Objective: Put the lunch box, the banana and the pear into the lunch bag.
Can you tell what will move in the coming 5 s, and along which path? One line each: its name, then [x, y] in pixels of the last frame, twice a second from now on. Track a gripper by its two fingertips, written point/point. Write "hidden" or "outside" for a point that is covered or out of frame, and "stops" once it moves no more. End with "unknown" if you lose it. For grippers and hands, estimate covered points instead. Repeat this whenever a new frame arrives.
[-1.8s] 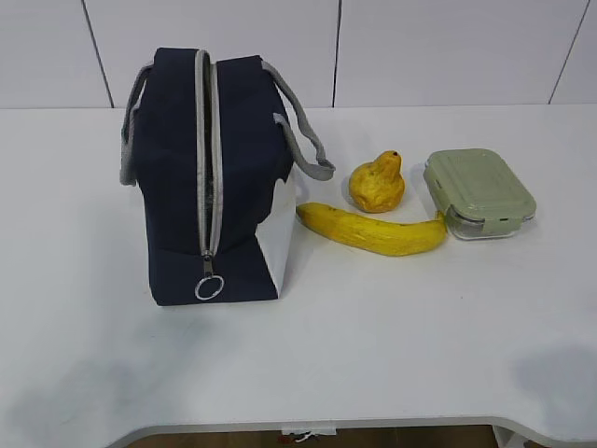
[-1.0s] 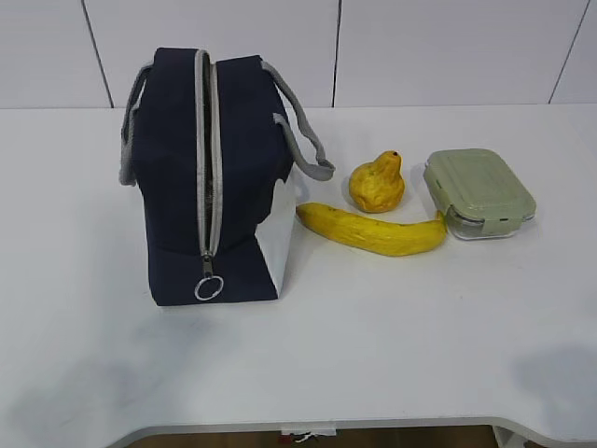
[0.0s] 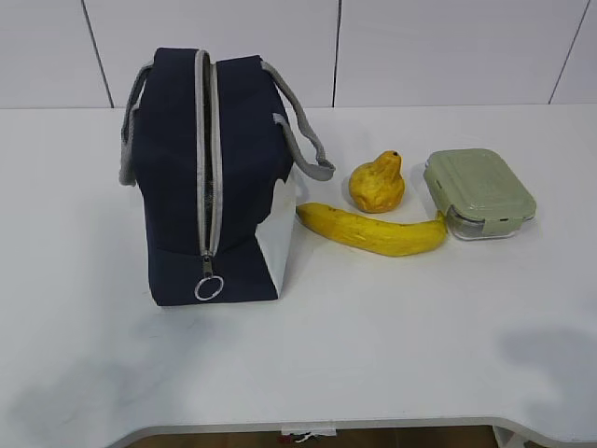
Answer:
robot's right gripper: outside outside outside [579, 152]/outside [570, 109]/outside [548, 129]/[572, 142] [526, 146]/[548, 158] [523, 140]/[544, 152] [511, 150]/[545, 169] [503, 167]/[533, 183] [495, 167]/[521, 182]

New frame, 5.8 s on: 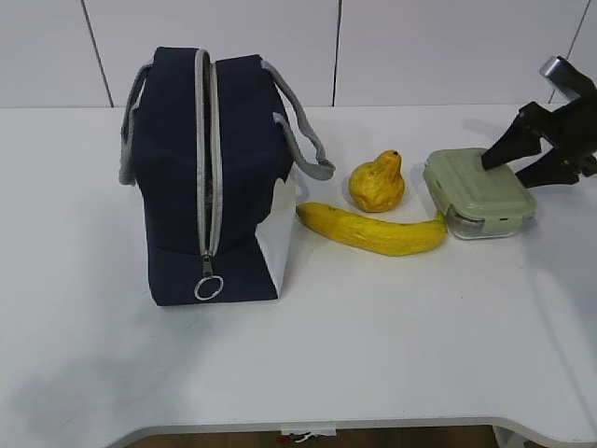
navy lunch bag: [213, 177] [209, 178] [208, 178] [208, 178] [208, 178] [208, 178] [208, 178] [207, 178] [205, 179] stops
lunch box with green lid: [479, 193] [466, 194] [461, 194] [461, 194] [461, 194] [460, 194] [459, 194] [458, 193] [456, 189] [453, 184] [450, 181]
yellow banana: [371, 233] [362, 235] [358, 235] [358, 235] [358, 235] [358, 235] [358, 235] [358, 235] [355, 235] stops
robot's right gripper: [485, 163]/[512, 182] [469, 166]/[496, 184] [475, 175]/[503, 189] [470, 169]/[496, 183] [470, 170]/[496, 182] [472, 172]/[497, 183] [470, 177]/[495, 188] [473, 175]/[490, 184] [475, 176]/[490, 184] [477, 177]/[492, 186] [479, 178]/[494, 189]

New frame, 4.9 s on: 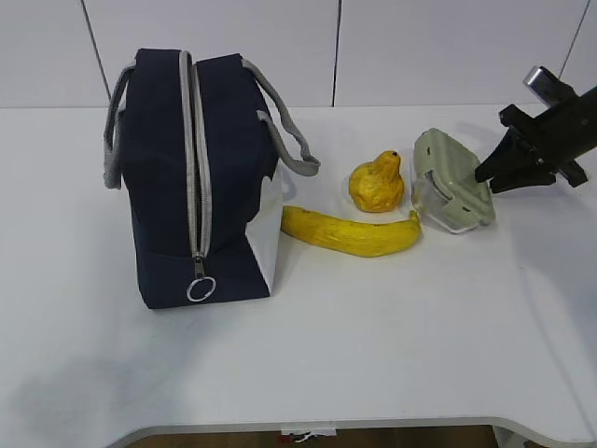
robot's right gripper: [479, 178]/[493, 188] [477, 175]/[495, 189] [476, 171]/[501, 189] [489, 124]/[516, 146] [494, 108]/[523, 130] [492, 120]/[523, 143] [486, 144]/[517, 165] [483, 157]/[512, 177] [476, 159]/[504, 179] stops

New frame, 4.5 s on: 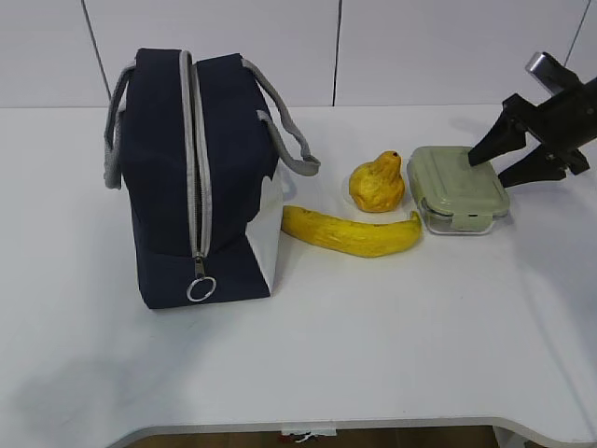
robot's right gripper: [472, 160]/[499, 179] [474, 162]/[500, 179] [473, 169]/[497, 184] [473, 168]/[497, 184] [471, 167]/[498, 185] [471, 167]/[498, 185] [465, 175]/[493, 194] [465, 174]/[487, 191] [466, 174]/[485, 189] stops

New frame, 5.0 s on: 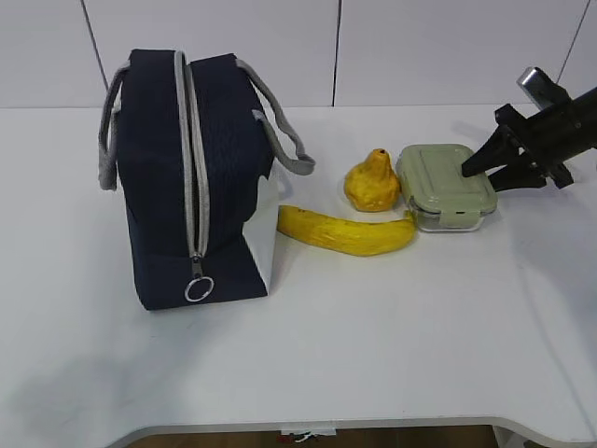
lunch box with green lid: [446, 187] [447, 187] [457, 186] [459, 184] [459, 180] [460, 178] [460, 177] [460, 177] [460, 177] [466, 160] [474, 137]
robot's right gripper: [467, 173]/[483, 187] [469, 171]/[485, 185] [477, 169]/[494, 182] [478, 168]/[496, 182] [479, 162]/[497, 176] [480, 159]/[498, 174] [480, 159]/[498, 174] [480, 159]/[498, 174] [480, 158]/[498, 175] [485, 142]/[504, 160] [498, 117]/[517, 136]

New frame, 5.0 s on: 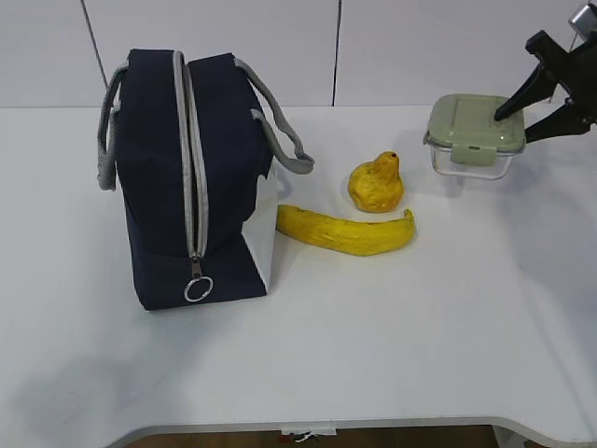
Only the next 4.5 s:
lunch box with green lid: [475, 135] [465, 112] [456, 91] [444, 76] [415, 64] [369, 53] [321, 43] [291, 24] [269, 25] [244, 41]
robot's left gripper: outside outside outside outside outside outside [34, 152]/[57, 137] [119, 127]/[144, 116] [130, 142]/[153, 134] [139, 139]/[140, 138]
robot's right gripper: [499, 113]/[518, 133] [496, 97]/[513, 120] [483, 73]/[497, 100] [479, 52]/[492, 79] [438, 53]/[453, 79] [398, 32]/[411, 62] [354, 9]/[366, 41] [321, 6]/[334, 38] outside/[307, 6] outside/[292, 28]

